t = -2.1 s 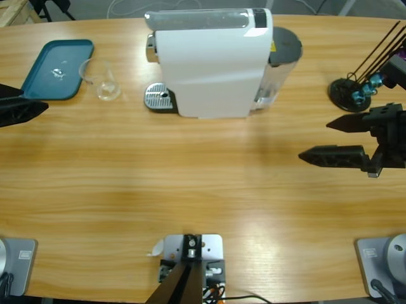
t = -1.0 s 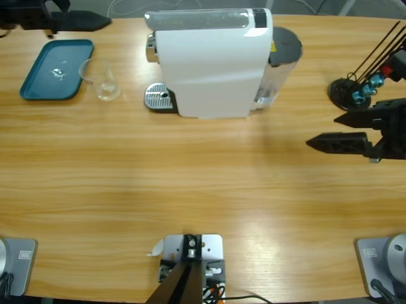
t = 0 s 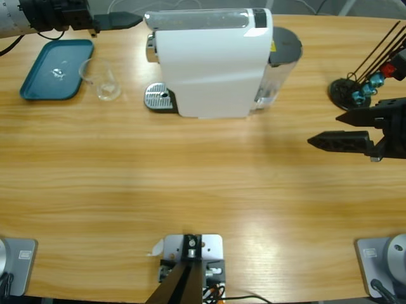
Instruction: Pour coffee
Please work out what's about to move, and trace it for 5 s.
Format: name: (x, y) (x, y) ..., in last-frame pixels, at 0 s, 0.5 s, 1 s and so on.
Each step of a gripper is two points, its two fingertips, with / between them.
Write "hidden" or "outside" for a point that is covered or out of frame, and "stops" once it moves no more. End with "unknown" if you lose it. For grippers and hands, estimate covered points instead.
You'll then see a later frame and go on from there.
left gripper: (143, 19)/(132, 0) (152, 23)/(141, 0) (150, 23)/(146, 2) outside outside (15, 36)/(0, 13) (28, 65)/(7, 39) (48, 105)/(18, 76) (50, 108)/(22, 79) stops
right gripper: (307, 141)/(335, 118) (307, 141)/(335, 118) (307, 141)/(335, 118) (307, 141)/(335, 118) (318, 133)/(350, 114) (337, 120)/(376, 106) (364, 89)/(394, 81) (390, 56)/(405, 51) outside (399, 46)/(405, 41) (401, 44)/(405, 39)

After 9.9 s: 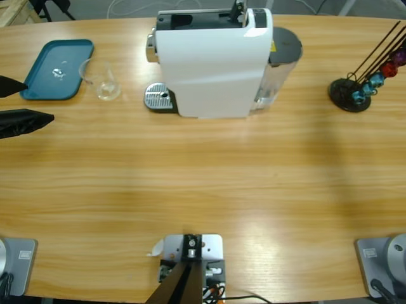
blue coffee capsule: hidden hidden hidden (349, 19) (77, 60) (134, 14) (156, 6) (170, 15) (178, 11) (176, 16) hidden
left gripper: (55, 117)/(29, 87) (55, 117)/(29, 87) (56, 120)/(31, 89) (56, 122)/(35, 91) (56, 129)/(36, 98) (50, 141)/(30, 107) stops
right gripper: (400, 40)/(405, 36) outside outside (349, 34)/(362, 5) (88, 85)/(86, 47) (140, 24)/(140, 8) (161, 15)/(161, 2) (176, 23)/(176, 9) (182, 20)/(182, 6) (179, 26)/(179, 11) outside

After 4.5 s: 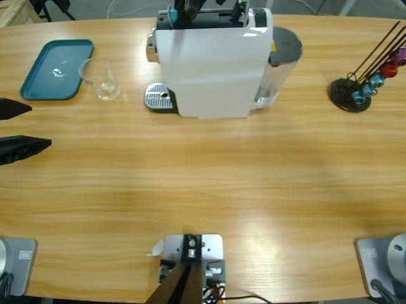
left gripper: (52, 142)/(32, 108) (53, 141)/(33, 108) (53, 141)/(33, 107) (54, 141)/(34, 106) (55, 143)/(35, 109) (55, 145)/(36, 111) (56, 147)/(37, 113) (56, 148)/(37, 114) (57, 149)/(37, 114) (53, 152)/(33, 118) (49, 155)/(30, 120)
right gripper: (179, 26)/(179, 11) outside outside outside outside outside outside outside outside outside (162, 13)/(165, 3)

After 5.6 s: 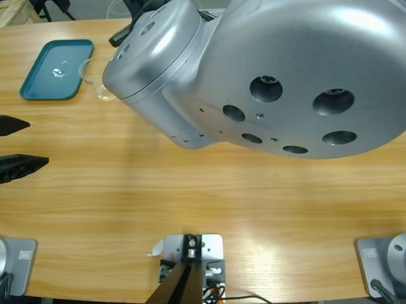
clear glass cup: (100, 79) (100, 79) (100, 79) (100, 79) (102, 80) (109, 83) (116, 87) (128, 86) (142, 84) (151, 83) (152, 84)
left gripper: (49, 160)/(30, 125) (42, 129)/(15, 102) (65, 108)/(42, 90) (89, 87)/(68, 78) (110, 72)/(90, 69) (119, 78)/(98, 73) (128, 85)/(106, 77) (140, 86)/(119, 76) (155, 85)/(135, 72) (164, 87)/(144, 71) (162, 95)/(140, 75)
right gripper: (159, 22)/(162, 13) (193, 0)/(206, 0) (237, 59)/(259, 44) (280, 118)/(311, 87) (314, 165)/(353, 122) (314, 166)/(352, 123) (314, 166)/(352, 123) (314, 166)/(352, 124) stops

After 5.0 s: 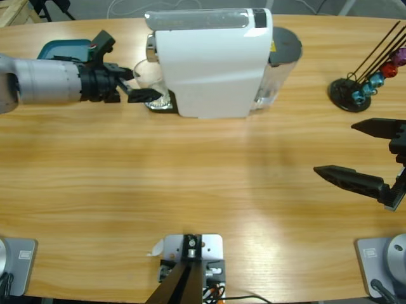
left gripper: (162, 95)/(140, 75) (100, 120)/(77, 89) (77, 122)/(54, 91) (81, 120)/(57, 90) (84, 124)/(62, 94) (85, 127)/(62, 97) (86, 128)/(63, 98) (87, 130)/(64, 99) stops
right gripper: (313, 169)/(351, 127) (322, 135)/(364, 90) (290, 13)/(351, 6) outside (259, 4)/(262, 1) (254, 8)/(258, 4) (254, 12)/(257, 7) (254, 11)/(257, 7) (256, 13)/(259, 8) stops

